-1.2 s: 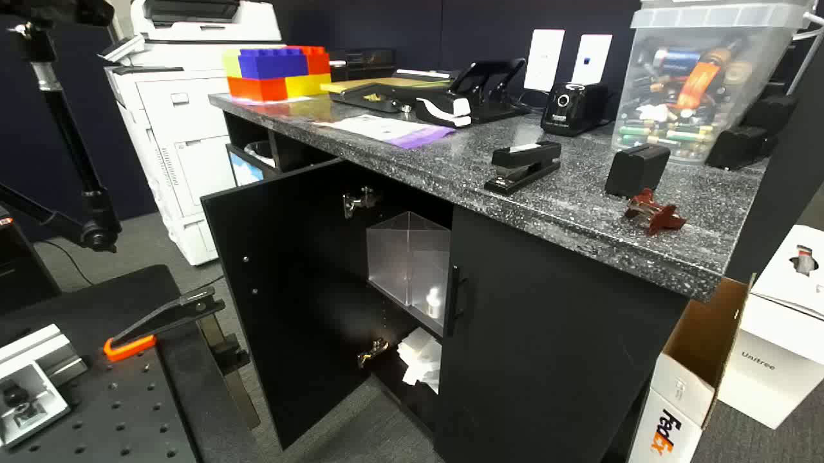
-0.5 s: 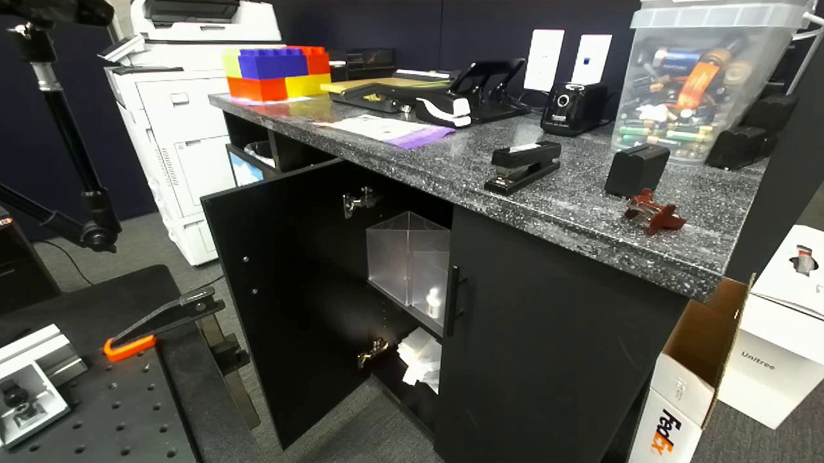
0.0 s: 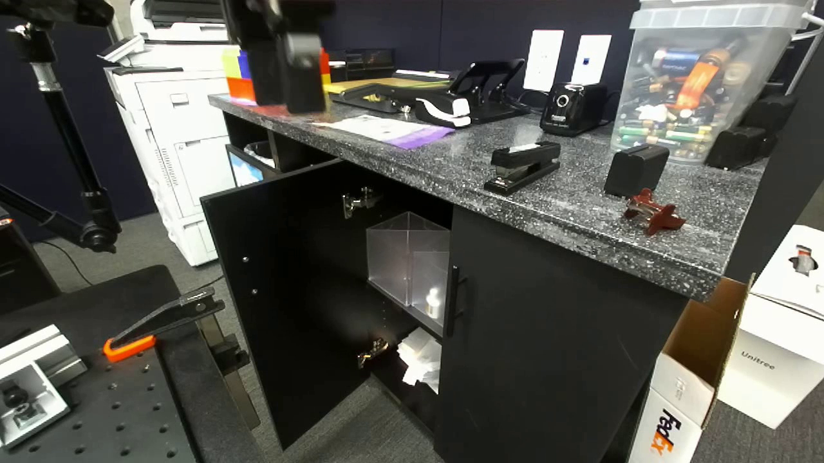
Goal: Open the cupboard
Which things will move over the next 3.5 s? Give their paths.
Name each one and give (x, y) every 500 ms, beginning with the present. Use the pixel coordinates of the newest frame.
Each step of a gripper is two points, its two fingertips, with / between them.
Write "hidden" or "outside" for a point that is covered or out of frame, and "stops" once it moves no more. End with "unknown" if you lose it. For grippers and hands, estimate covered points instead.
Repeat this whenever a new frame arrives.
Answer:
gripper: (309, 109)/(275, 105) (399, 292)/(355, 254) (437, 344)/(393, 306) (458, 342)/(416, 309) (468, 328)/(426, 301) (474, 320)/(433, 296) (464, 315)/(442, 304) (457, 316)/(450, 313)

